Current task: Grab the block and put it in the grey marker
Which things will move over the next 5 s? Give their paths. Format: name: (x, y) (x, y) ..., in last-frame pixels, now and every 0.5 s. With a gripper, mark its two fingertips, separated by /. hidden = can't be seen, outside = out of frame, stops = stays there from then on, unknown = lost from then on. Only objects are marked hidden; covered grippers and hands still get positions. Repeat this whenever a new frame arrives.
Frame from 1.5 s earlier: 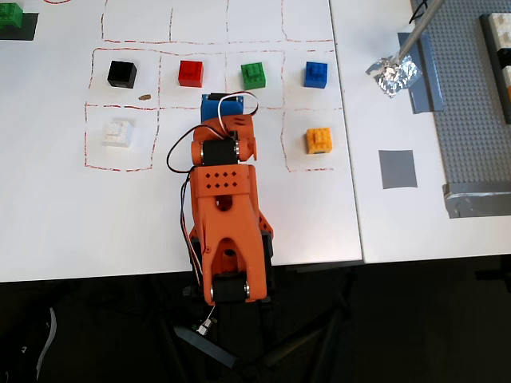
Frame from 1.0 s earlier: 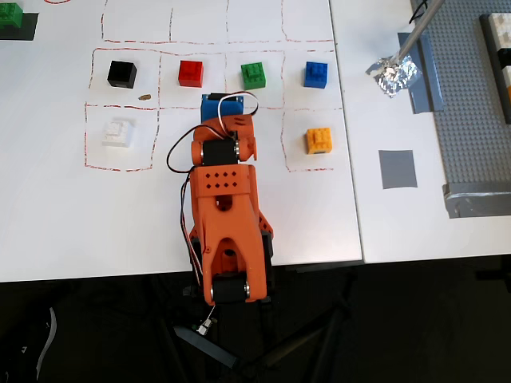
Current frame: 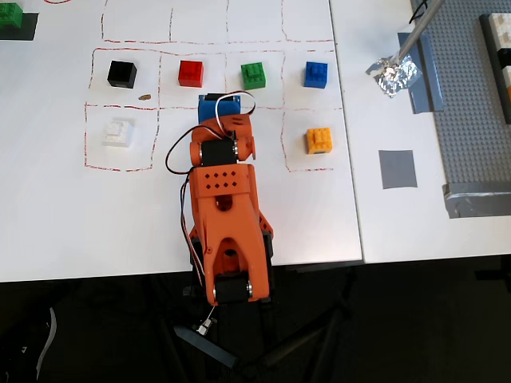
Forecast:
gripper: (220, 101)/(220, 101) (204, 98)/(204, 99) (161, 82)/(162, 85) (168, 82)/(174, 116) (177, 77)/(181, 117) (188, 81)/(189, 117) (192, 82)/(192, 109) (191, 78)/(191, 96) (190, 70)/(193, 90) (221, 96)/(232, 116) (311, 131)/(317, 152)

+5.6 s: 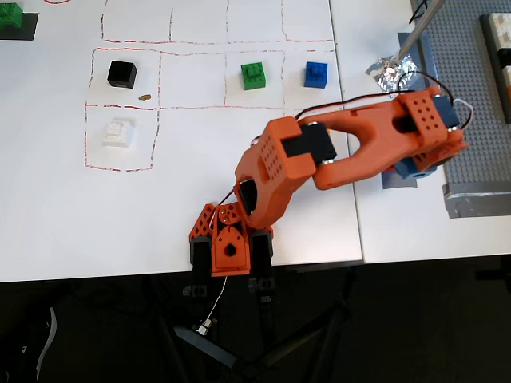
gripper: (387, 162)/(390, 183) (394, 171)/(398, 192) (396, 176)/(399, 199) (386, 178)/(390, 217) (374, 142)/(378, 166) (296, 77)/(296, 77) (244, 31)/(244, 31) (221, 81)/(221, 81) (221, 104)/(221, 104) stops

